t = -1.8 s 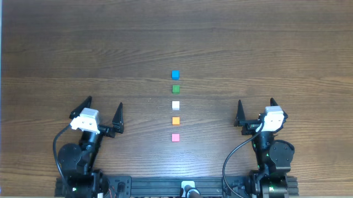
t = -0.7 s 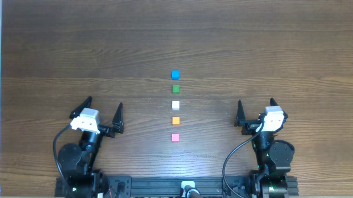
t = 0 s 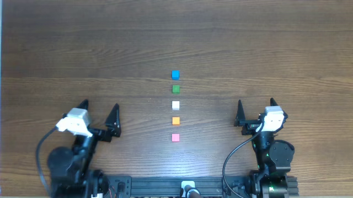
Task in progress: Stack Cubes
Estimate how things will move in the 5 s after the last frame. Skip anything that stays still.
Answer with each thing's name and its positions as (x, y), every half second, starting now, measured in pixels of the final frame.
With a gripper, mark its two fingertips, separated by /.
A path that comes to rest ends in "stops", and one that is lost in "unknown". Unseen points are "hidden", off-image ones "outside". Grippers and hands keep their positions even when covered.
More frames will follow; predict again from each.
left gripper: (87, 100)/(117, 104) (74, 102)/(110, 106) (104, 101)/(134, 103) (147, 128)/(176, 132) (158, 137)/(190, 140) (162, 139)/(196, 141) (158, 138)/(194, 139) (158, 137)/(192, 138) (167, 137)/(184, 138) (171, 137)/(180, 137) (172, 137)/(180, 137)

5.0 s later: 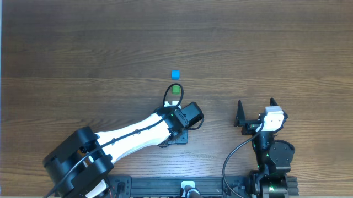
left gripper: (172, 137)/(180, 137) (172, 137)/(180, 137) (172, 137)/(180, 137) (176, 120)/(185, 120) (175, 114)/(183, 114) (174, 108)/(182, 108) (172, 102)/(180, 102) stops

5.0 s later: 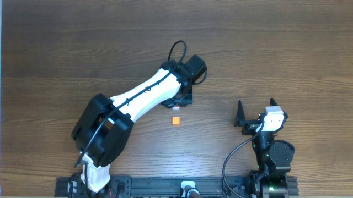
left gripper: (172, 102)/(180, 102) (172, 103)/(180, 103) (172, 103)/(180, 103) (172, 103)/(180, 103) (172, 103)/(180, 103) (172, 103)/(180, 103) (171, 103)/(181, 103) (169, 104)/(183, 104) (168, 109)/(185, 109) (170, 119)/(187, 119) (170, 121)/(184, 121)

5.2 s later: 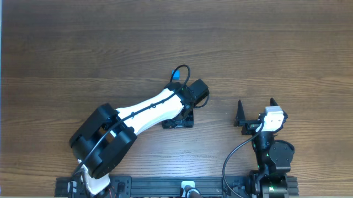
left gripper: (170, 122)/(183, 122) (172, 121)/(180, 121) (172, 120)/(180, 120) (171, 112)/(179, 112) (168, 100)/(176, 100) stops

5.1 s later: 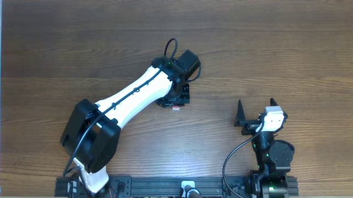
left gripper: (171, 100)/(179, 100) (171, 100)/(179, 100) (170, 100)/(181, 100) (167, 98)/(184, 98) (152, 93)/(185, 93) (128, 90)/(163, 89) (89, 96)/(121, 95) (47, 104)/(85, 96) (77, 102)/(111, 105) (86, 93)/(120, 101) (89, 93)/(122, 101)

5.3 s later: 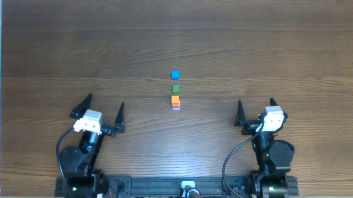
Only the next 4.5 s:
right gripper: (239, 100)/(272, 98) (239, 100)/(272, 98) (239, 100)/(272, 98) (238, 98)/(271, 94) (233, 100)/(266, 90) (226, 69)/(264, 58) (183, 59)/(216, 54) (166, 73)/(200, 68) (160, 82)/(195, 78) (162, 86)/(195, 83)

